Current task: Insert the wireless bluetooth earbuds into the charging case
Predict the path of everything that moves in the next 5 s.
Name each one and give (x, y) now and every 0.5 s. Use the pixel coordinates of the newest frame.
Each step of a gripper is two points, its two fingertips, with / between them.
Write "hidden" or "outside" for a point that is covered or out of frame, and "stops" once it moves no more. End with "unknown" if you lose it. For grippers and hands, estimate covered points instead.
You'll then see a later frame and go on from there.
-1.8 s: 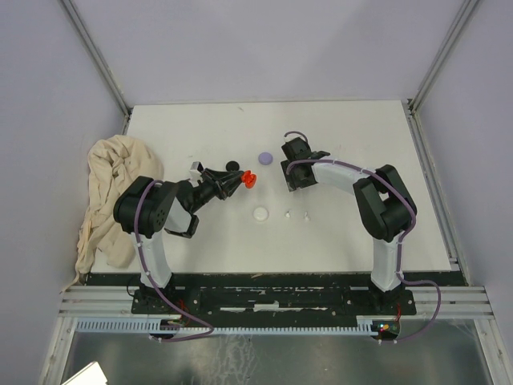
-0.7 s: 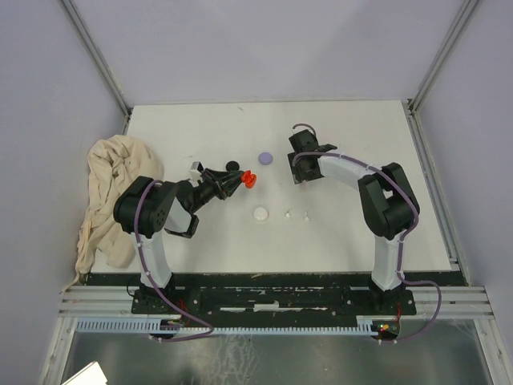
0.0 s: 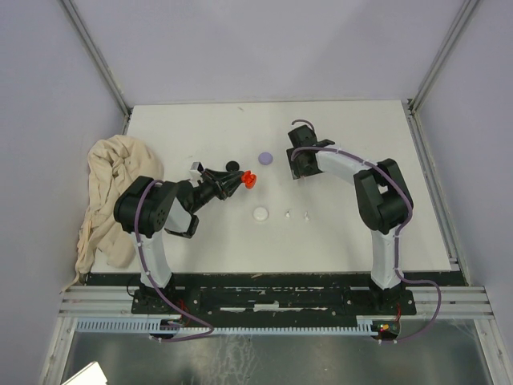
robot's right gripper: (301, 175)/(321, 170) (297, 169)/(317, 164) (296, 164)/(315, 160) (298, 167)/(317, 162) (298, 168)/(317, 163) (300, 174)/(320, 169) (301, 177)/(320, 172) (300, 175)/(313, 171) (300, 175)/(310, 173) stops

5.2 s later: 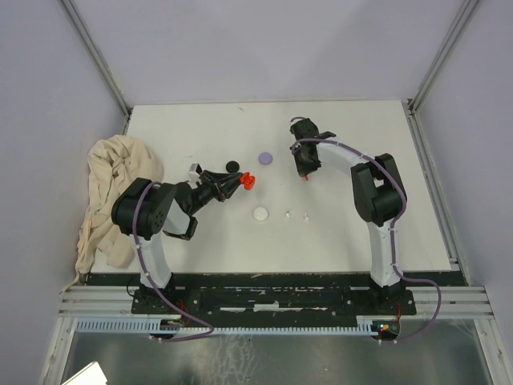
orange earbud: (305, 176) hidden hidden hidden (249, 173) (249, 174) (250, 174) hidden hidden hidden hidden
robot's right gripper: (302, 173)/(306, 173) (291, 160)/(295, 159) (256, 166)/(258, 163) (247, 172)/(249, 169) (246, 179)/(248, 176) (247, 180)/(249, 177) (247, 181)/(249, 178) (245, 183)/(255, 169) (264, 171)/(286, 156) (253, 199)/(273, 183) (240, 190)/(259, 174)

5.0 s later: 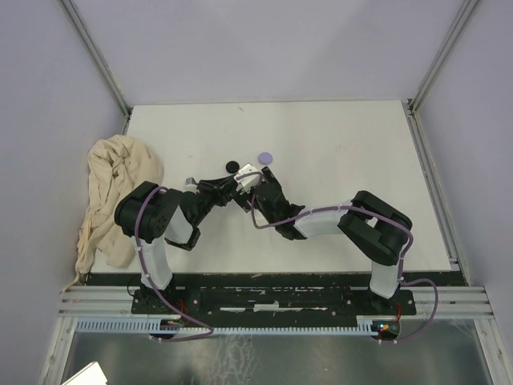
orange charging case: hidden hidden hidden (252, 173) (259, 167) (262, 170) (261, 174) (261, 176) hidden (261, 176) (261, 176)
robot's left gripper: (239, 178)/(238, 175) (239, 180)/(237, 177) (240, 180)/(239, 177) (244, 174)/(243, 171) (252, 163)/(253, 161) (257, 171)/(258, 169) (256, 173)/(258, 171) (249, 176)/(256, 168) (229, 175)/(236, 167) (218, 178)/(226, 170) (216, 180)/(223, 172)
robot's right gripper: (241, 192)/(261, 176) (244, 183)/(264, 168) (253, 182)/(273, 166) (281, 170)/(306, 159) (287, 170)/(314, 162) (272, 191)/(293, 180) (271, 207)/(291, 194) (271, 214)/(290, 200) (261, 218)/(280, 203) (257, 218)/(275, 201) (252, 218)/(267, 203)

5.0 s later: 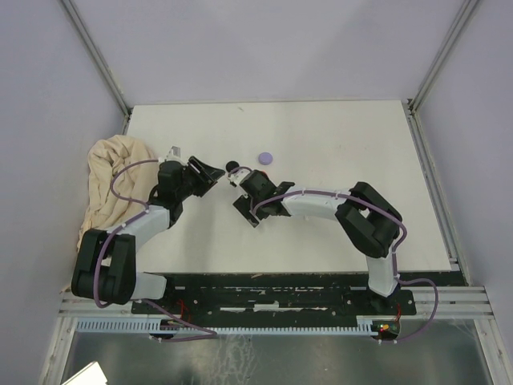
robot's left gripper: (216, 180)/(223, 172) (216, 179)/(222, 171) (219, 183)/(225, 175) (230, 192)/(234, 185) (240, 200)/(243, 193) (245, 201)/(249, 194) (248, 200)/(251, 194) (250, 198)/(252, 195) (251, 196)/(252, 194) (251, 195)/(252, 193) (251, 191)/(252, 190)
robot's right gripper: (252, 218)/(267, 203) (254, 214)/(264, 203) (253, 211)/(262, 202) (260, 204)/(270, 195) (255, 202)/(264, 193) (253, 204)/(262, 195) (252, 205)/(260, 196) (251, 205)/(259, 196) (249, 200)/(266, 184) (257, 192)/(277, 177) (260, 197)/(281, 183)

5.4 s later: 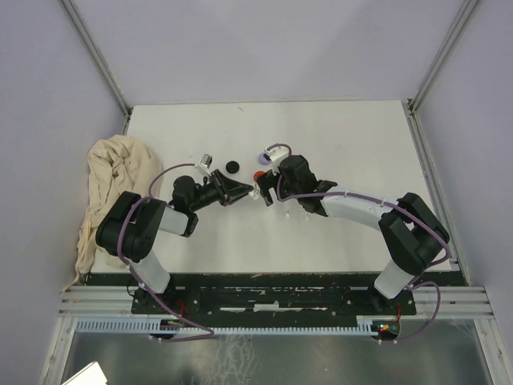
white charging case: (254, 192) (258, 191) (259, 189) (259, 188) (259, 188) (255, 187) (246, 186) (243, 188) stops
robot's left gripper: (252, 190)/(253, 188) (255, 191)/(255, 189) (256, 189)/(256, 187) (255, 187)/(255, 185) (255, 188)/(255, 186) (252, 187)/(252, 185) (244, 186)/(244, 184) (240, 187)/(239, 185) stops
robot's right gripper: (261, 193)/(282, 179) (260, 185)/(281, 172) (277, 177)/(302, 169) (296, 198)/(318, 190) (295, 213)/(316, 202) (290, 212)/(310, 201) (288, 212)/(308, 201) (283, 216)/(303, 204) (279, 216)/(299, 204) (275, 218)/(293, 207) (273, 214)/(284, 209)

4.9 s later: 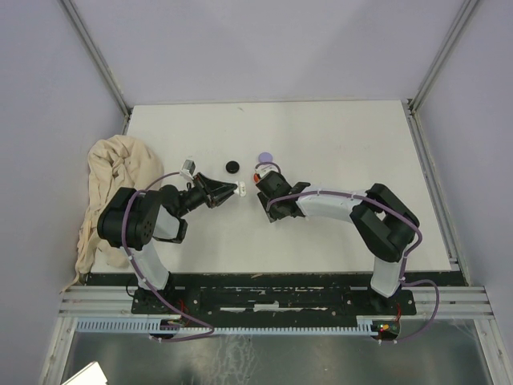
white charging case: (240, 188) (240, 189) (240, 189) (242, 191) (250, 190) (257, 190) (259, 190) stops
robot's left gripper: (237, 188)/(236, 186) (236, 189)/(236, 187) (236, 189)/(236, 186) (237, 189)/(236, 187) (246, 188)/(245, 186) (257, 192)/(257, 189) (259, 190)/(258, 187) (259, 190)/(259, 187) (259, 189)/(259, 186) stops
robot's right gripper: (273, 215)/(285, 208) (275, 213)/(282, 210) (277, 211)/(280, 210) (275, 198)/(278, 197) (271, 176)/(274, 174) (259, 177)/(261, 174) (258, 188)/(260, 185) stops

